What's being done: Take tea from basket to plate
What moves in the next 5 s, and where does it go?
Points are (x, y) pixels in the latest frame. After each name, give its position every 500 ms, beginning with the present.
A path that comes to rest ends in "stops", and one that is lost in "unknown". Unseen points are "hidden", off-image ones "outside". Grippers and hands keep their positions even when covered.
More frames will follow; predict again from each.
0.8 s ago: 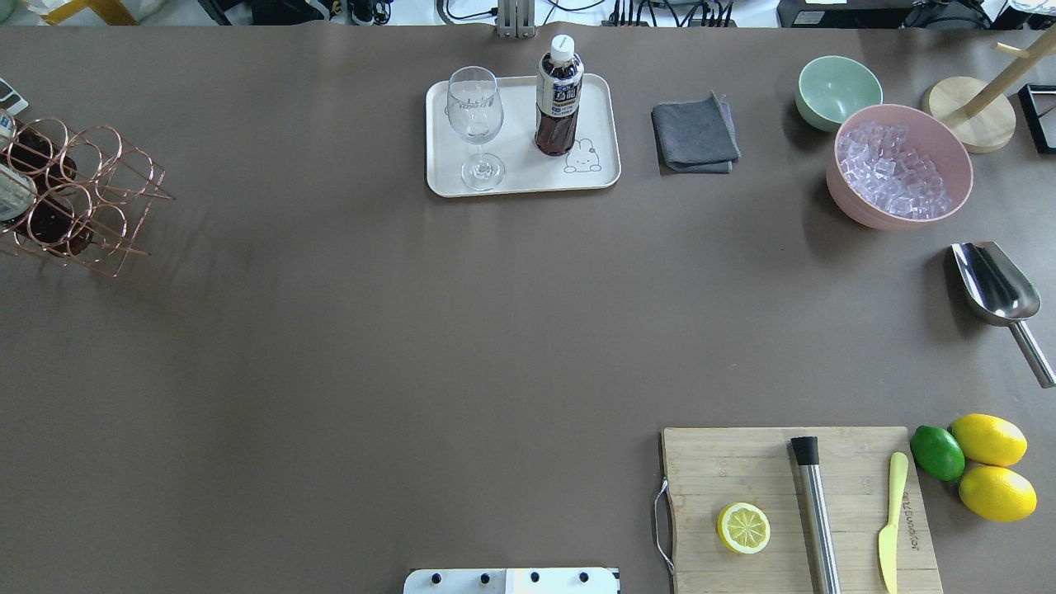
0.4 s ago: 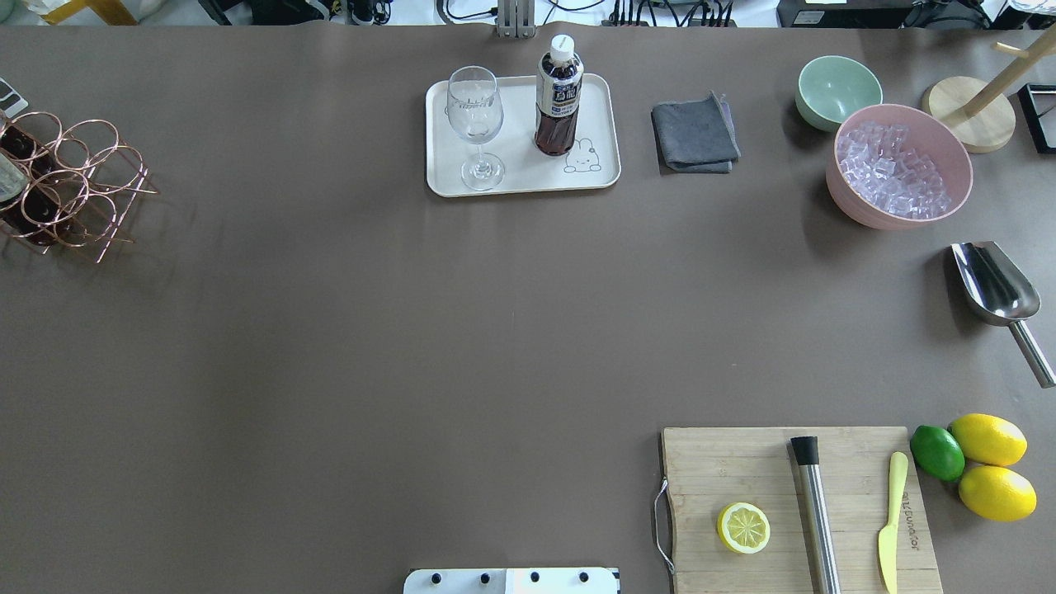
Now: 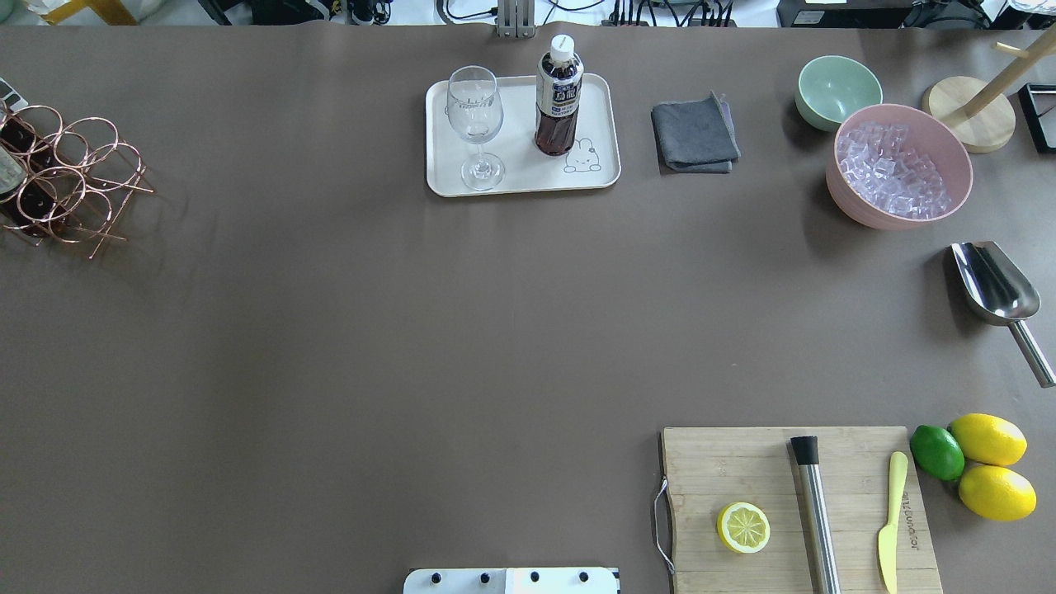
copper wire bottle basket: (61, 182) (78, 168) (100, 153) (79, 175) (82, 177) stops
dark tea bottle: (8, 183) (21, 166) (48, 154) (22, 172) (24, 174) stops
dark tea bottle: (7, 130) (14, 115) (34, 97) (15, 119) (16, 125) (17, 130) stops

